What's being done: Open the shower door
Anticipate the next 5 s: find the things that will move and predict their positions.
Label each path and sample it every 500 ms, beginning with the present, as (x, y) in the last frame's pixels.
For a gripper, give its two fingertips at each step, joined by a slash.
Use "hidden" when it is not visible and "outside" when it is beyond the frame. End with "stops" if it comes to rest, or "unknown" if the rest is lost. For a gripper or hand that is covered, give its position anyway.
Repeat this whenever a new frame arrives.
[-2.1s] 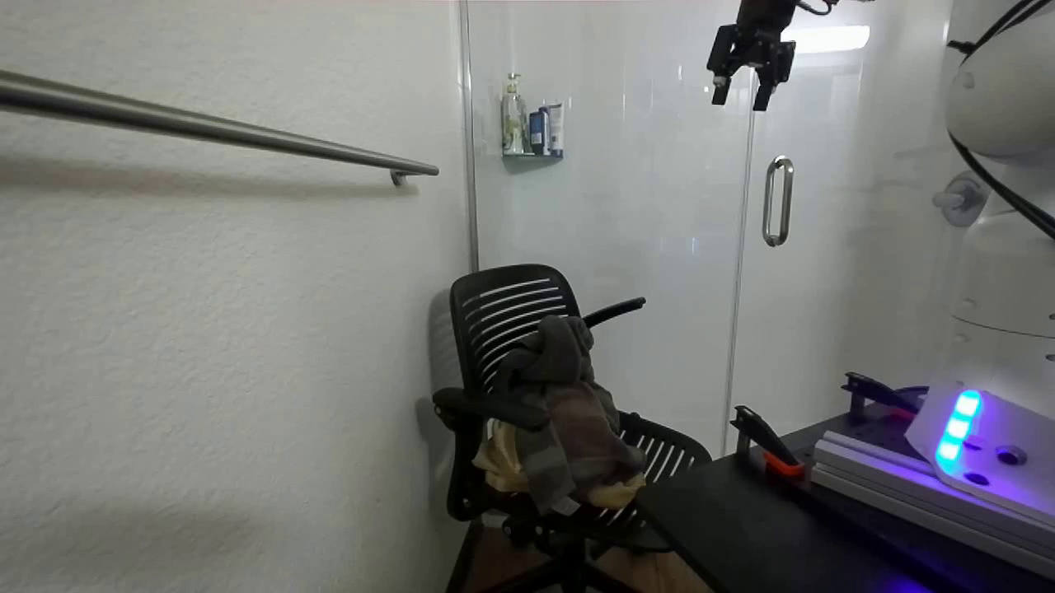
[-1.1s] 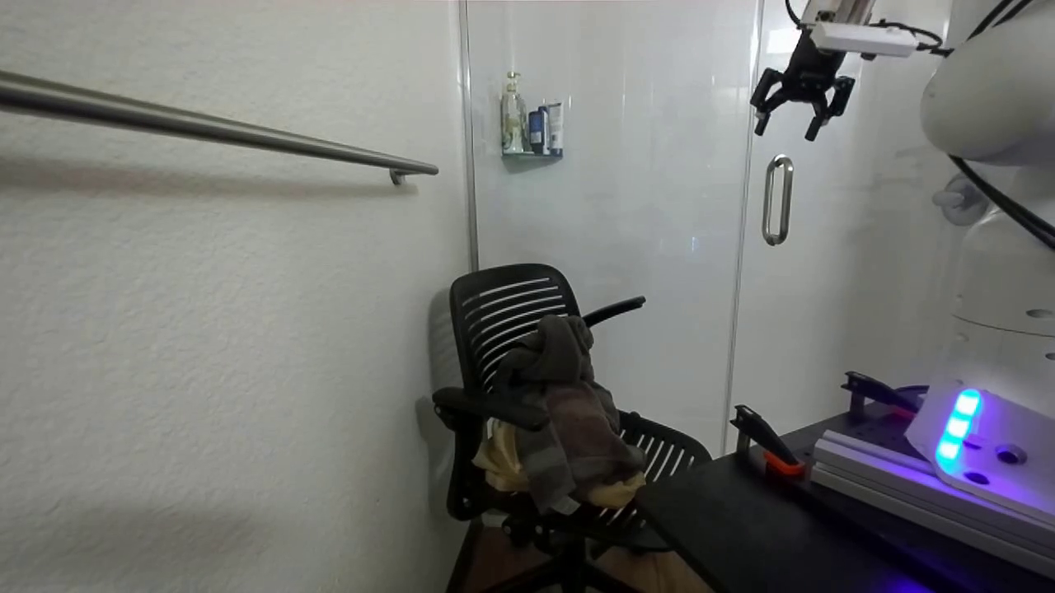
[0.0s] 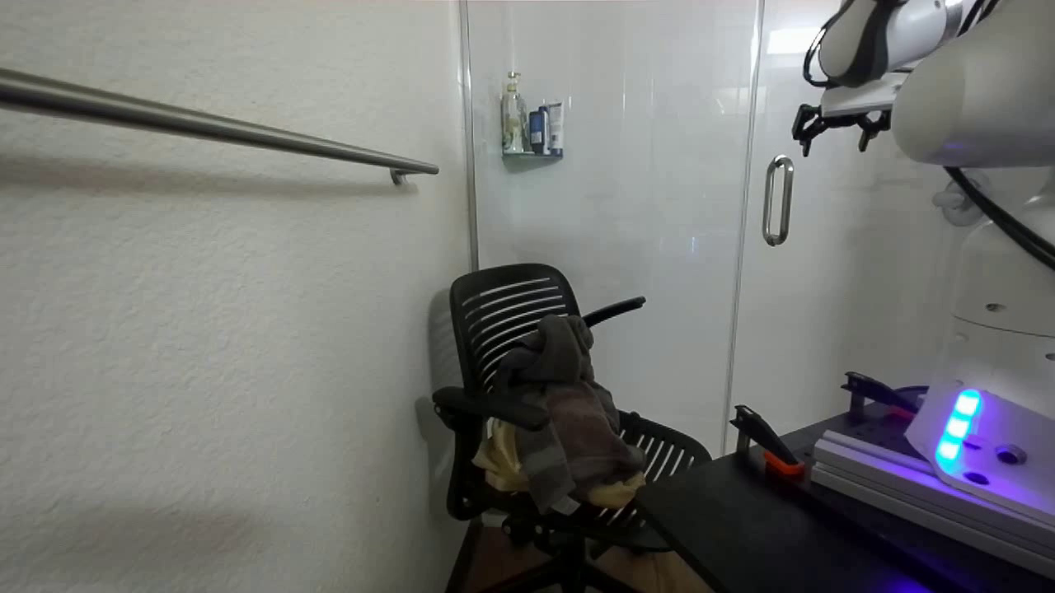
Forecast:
gripper: (857, 148)/(806, 154) (862, 151)/(811, 158) (836, 165)/(793, 170) (858, 158)/(813, 165) (839, 167)/(797, 171) (837, 171)/(796, 175) (830, 174)/(789, 177) (815, 175)/(775, 176) (814, 174)/(774, 175) (817, 175)/(777, 176) (809, 179)/(783, 179)

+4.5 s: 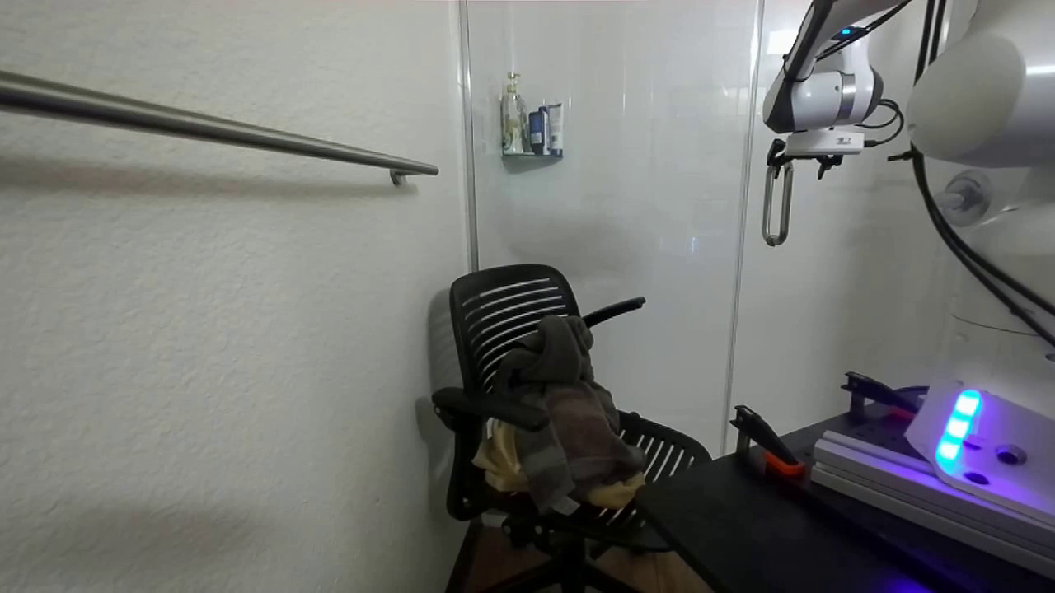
glass shower door: (857, 214) (857, 214) (857, 214) (857, 214) (861, 215) (867, 216) (873, 217) (884, 219) (897, 220) (904, 222) (917, 224)
gripper: (817, 175)/(777, 176) (810, 178)/(782, 179) (792, 179)/(783, 179) (793, 179)/(784, 180) (801, 179)/(791, 179) (812, 177)/(801, 178) (829, 175)/(818, 177) (862, 172)/(850, 175) (896, 170)/(883, 173) (911, 169)/(897, 172) (948, 165)/(933, 170)

